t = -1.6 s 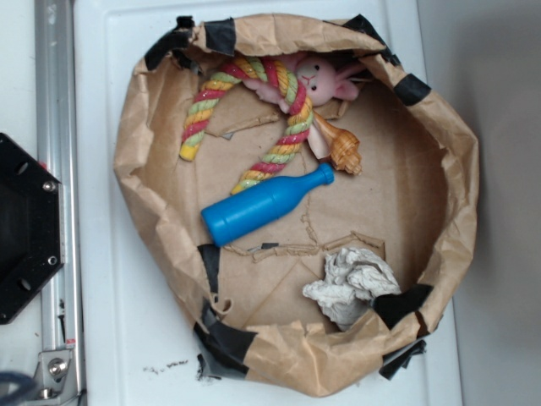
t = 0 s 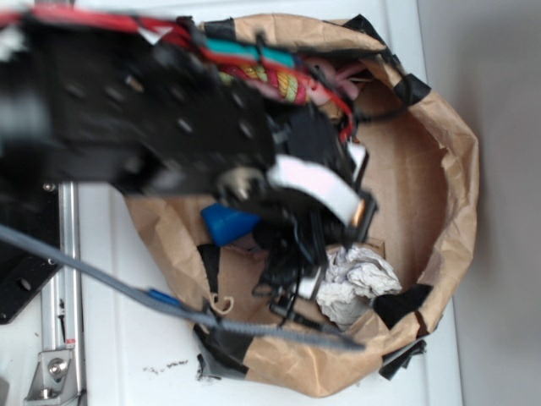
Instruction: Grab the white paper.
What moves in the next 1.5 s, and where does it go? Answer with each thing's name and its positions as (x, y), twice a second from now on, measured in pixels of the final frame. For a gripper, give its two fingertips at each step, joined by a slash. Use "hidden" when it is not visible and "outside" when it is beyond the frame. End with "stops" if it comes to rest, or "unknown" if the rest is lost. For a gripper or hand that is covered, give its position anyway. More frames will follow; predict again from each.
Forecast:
crumpled white paper: (353, 288) (360, 287) (352, 248) (344, 209)
robot's right gripper: (354, 189)/(327, 269) (381, 248)/(353, 322) (387, 258)/(372, 314) (348, 189)/(343, 244)

